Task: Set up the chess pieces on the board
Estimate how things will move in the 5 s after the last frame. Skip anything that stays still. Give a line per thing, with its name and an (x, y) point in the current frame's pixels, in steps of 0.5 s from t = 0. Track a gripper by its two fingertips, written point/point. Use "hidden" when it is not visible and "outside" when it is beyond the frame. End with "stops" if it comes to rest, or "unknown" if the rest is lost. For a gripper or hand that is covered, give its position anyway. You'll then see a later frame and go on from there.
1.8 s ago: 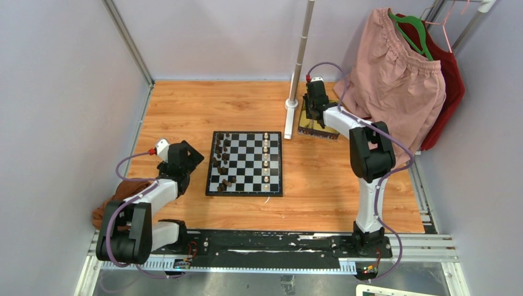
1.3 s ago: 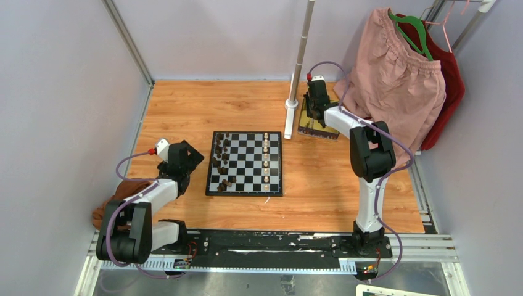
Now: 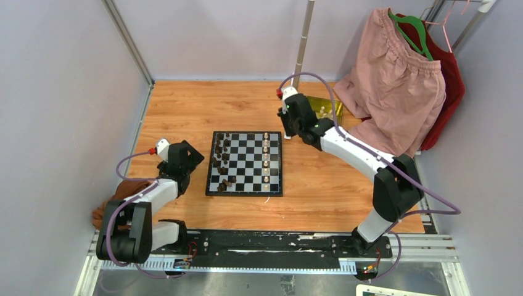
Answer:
right gripper: (287, 133)/(291, 132) (281, 142)/(285, 141) (276, 151)/(280, 150) (272, 157)/(276, 155) (272, 157)/(276, 155) (272, 157)/(276, 155) (272, 157)/(276, 155) (271, 157)/(278, 154) (272, 156)/(279, 154) (283, 145)/(290, 143) (303, 123)/(310, 122)

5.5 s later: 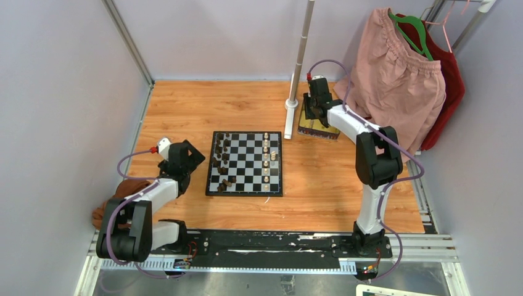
right gripper: (307, 118)/(315, 118) (307, 119)/(315, 119) (308, 118)/(316, 118) (309, 119)/(315, 119) (310, 116)/(314, 116) (306, 119)/(310, 118) (293, 139)/(297, 138) (281, 159)/(285, 157) (275, 167)/(279, 165) stops

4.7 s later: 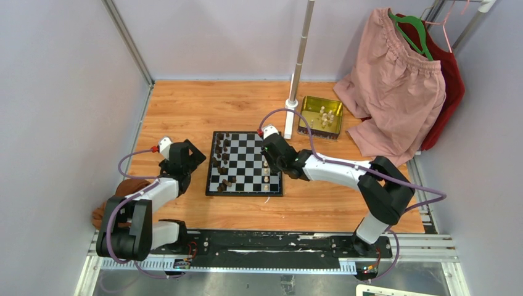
right gripper: (272, 166)/(276, 164) (272, 165)/(276, 164) (272, 165)/(276, 164) (272, 165)/(276, 164) (272, 165)/(276, 164) (272, 165)/(277, 163) (272, 164)/(277, 162) (272, 163)/(278, 160) (272, 161)/(279, 159) (273, 160)/(279, 157) (286, 143)/(293, 141)

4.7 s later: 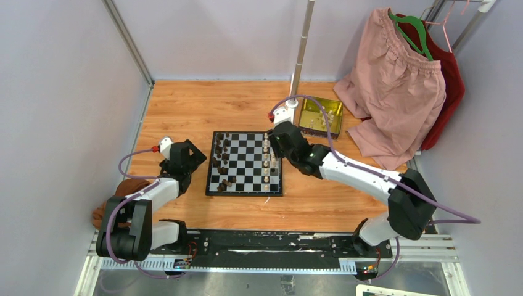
right gripper: (275, 156)/(281, 154) (294, 134)/(301, 133) (306, 121)/(313, 121) (307, 122)/(314, 122) (308, 123)/(314, 123) (309, 123)/(314, 123) (309, 122)/(315, 122) (307, 122)/(315, 122) (305, 123)/(314, 123) stops

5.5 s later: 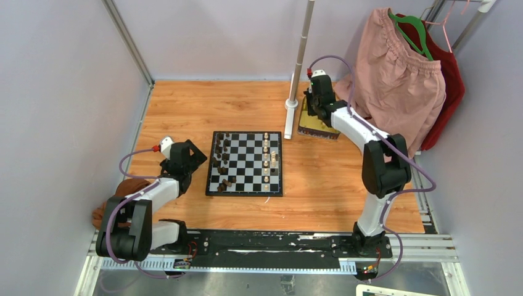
right gripper: (310, 114)/(314, 114) (291, 125)/(295, 123) (280, 136)/(284, 134) (275, 143)/(280, 142) (273, 148)/(277, 146) (273, 149)/(277, 147) (271, 150)/(279, 147) (281, 132)/(288, 130) (310, 118)/(317, 117) (316, 116)/(323, 116) (319, 115)/(326, 115)

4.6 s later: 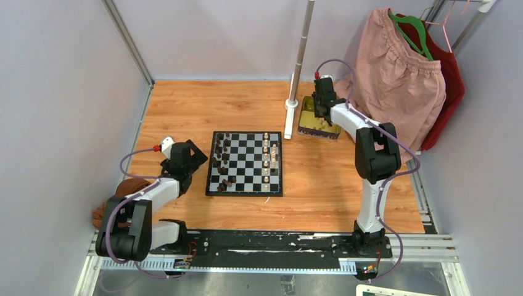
right gripper: (316, 116)/(324, 116) (319, 114)/(327, 114) (319, 117)/(326, 117) (320, 116)/(326, 116) (321, 116)/(325, 116) (322, 113)/(326, 113) (323, 107)/(327, 107) (309, 110)/(313, 110) (288, 120)/(292, 119) (276, 134)/(280, 132) (273, 138)/(277, 137)

